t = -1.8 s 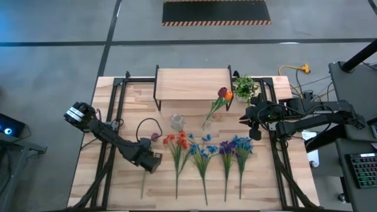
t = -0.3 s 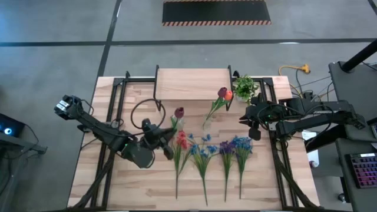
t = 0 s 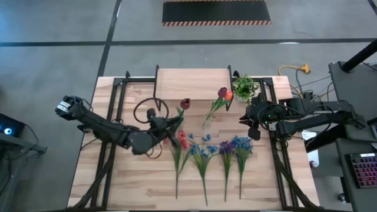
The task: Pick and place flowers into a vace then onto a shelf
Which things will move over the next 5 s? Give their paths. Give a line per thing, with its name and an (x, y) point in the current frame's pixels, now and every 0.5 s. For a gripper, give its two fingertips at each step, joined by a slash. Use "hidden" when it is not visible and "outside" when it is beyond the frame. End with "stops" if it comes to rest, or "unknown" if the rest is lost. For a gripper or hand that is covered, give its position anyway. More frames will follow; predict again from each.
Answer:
purple tulip: (181, 115) (199, 102) (204, 94) (208, 97) (211, 101) (213, 105) (217, 106) stops
robot's left gripper: (183, 116)/(183, 116) (201, 101)/(201, 102) (205, 94)/(206, 94) (209, 95)/(209, 96) (209, 99)/(211, 100) (207, 102)/(212, 107) (206, 108)/(210, 115) (184, 114)/(186, 122) (162, 114)/(164, 122) (156, 113)/(158, 121) (156, 117)/(158, 125)
robot's right gripper: (239, 122)/(240, 120) (239, 122)/(240, 120) (239, 122)/(240, 120) (239, 122)/(240, 120) (239, 122)/(240, 120) (239, 122)/(240, 120) (238, 122)/(239, 120) (229, 129)/(229, 126) (219, 132)/(220, 127) (215, 136)/(217, 132) (213, 129)/(216, 123)

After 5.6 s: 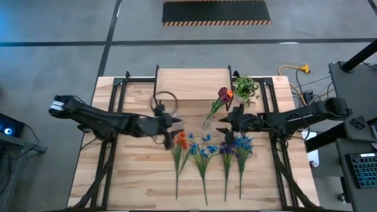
robot's left gripper: (182, 120)/(185, 128) (199, 118)/(202, 125) (202, 117)/(205, 124) (198, 118)/(201, 125) (181, 112)/(183, 119) (170, 109)/(173, 116) stops
robot's right gripper: (217, 129)/(219, 121) (231, 127)/(233, 119) (234, 127)/(236, 119) (230, 127)/(231, 119) (215, 126)/(218, 119) (208, 126)/(211, 119) (206, 123)/(210, 116) (205, 122)/(208, 116) stops

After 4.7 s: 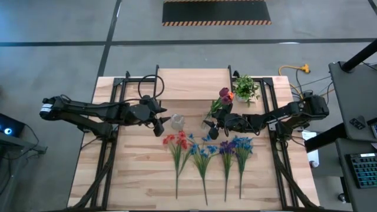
purple tulip: (217, 107) (217, 105) (216, 103) (218, 93) (221, 79) (224, 64) (226, 62) (227, 60) stops
dark red tulip: (217, 104) (216, 101) (216, 99) (218, 89) (221, 74) (225, 59) (227, 57) (228, 55) stops
orange tulip: (220, 105) (220, 103) (220, 101) (222, 91) (225, 77) (229, 62) (230, 60) (232, 58) stops
slim clear glass vase: (206, 121) (205, 119) (204, 116) (205, 108) (209, 94) (212, 81) (213, 80) (214, 79) stops
robot's right gripper: (204, 120)/(207, 115) (203, 120)/(206, 115) (201, 117)/(204, 111) (202, 106)/(206, 100) (205, 92)/(209, 86) (209, 80)/(214, 75) (212, 76)/(216, 72) (212, 77)/(216, 73) (212, 77)/(217, 73) stops

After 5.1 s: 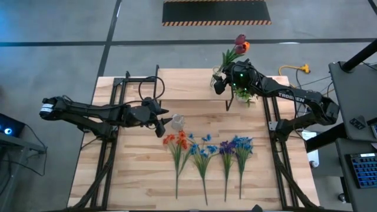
robot's left gripper: (169, 111)/(172, 118) (169, 111)/(172, 118) (169, 111)/(172, 118) (169, 111)/(172, 118) (169, 111)/(172, 118) (169, 111)/(172, 118) (169, 111)/(172, 118) (169, 111)/(172, 118) (169, 112)/(172, 118) (172, 123)/(173, 130) (164, 139)/(166, 145)
robot's right gripper: (213, 76)/(219, 71) (213, 76)/(218, 71) (213, 76)/(218, 71) (212, 78)/(218, 73) (212, 78)/(218, 72) (214, 80)/(219, 75) (215, 82)/(220, 76) (223, 87)/(227, 81) (234, 107)/(237, 101) (239, 133)/(241, 126) (241, 142)/(241, 134)

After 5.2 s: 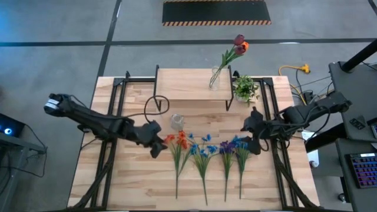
red-orange flower sprig: (178, 154) (178, 154) (178, 154) (178, 154) (178, 154) (178, 154) (179, 154) (178, 152) (173, 144) (171, 138) (175, 138)
robot's left gripper: (164, 142)/(167, 147) (169, 155)/(174, 158) (176, 159)/(182, 161) (173, 155)/(179, 157) (174, 153)/(180, 156) (175, 154)/(178, 155) (177, 155)/(177, 155) (176, 155)/(176, 155) (174, 145)/(174, 145) (154, 138)/(154, 138) (169, 147)/(169, 147)

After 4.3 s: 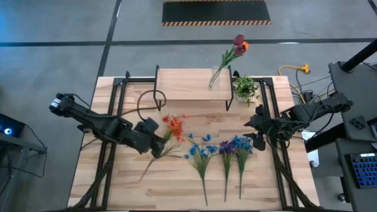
red-orange flower sprig: (170, 138) (173, 138) (177, 138) (182, 122) (184, 103) (174, 97) (170, 95) (175, 96) (180, 101) (182, 102) (183, 102)
robot's left gripper: (165, 140)/(165, 140) (156, 143)/(156, 143) (171, 144)/(171, 144) (177, 133)/(177, 133) (182, 106)/(182, 106) (173, 102)/(173, 102) (171, 101)/(171, 101) (174, 100)/(174, 100) (178, 104)/(178, 104) (176, 104)/(180, 107) (162, 113)/(166, 118)
robot's right gripper: (243, 135)/(244, 126) (240, 134)/(241, 126) (238, 136)/(239, 127) (232, 138)/(233, 129) (230, 137)/(231, 129) (229, 137)/(230, 129) (227, 136)/(228, 128) (227, 136)/(228, 127) (228, 136)/(229, 128) (228, 136)/(229, 128) (239, 140)/(242, 134)

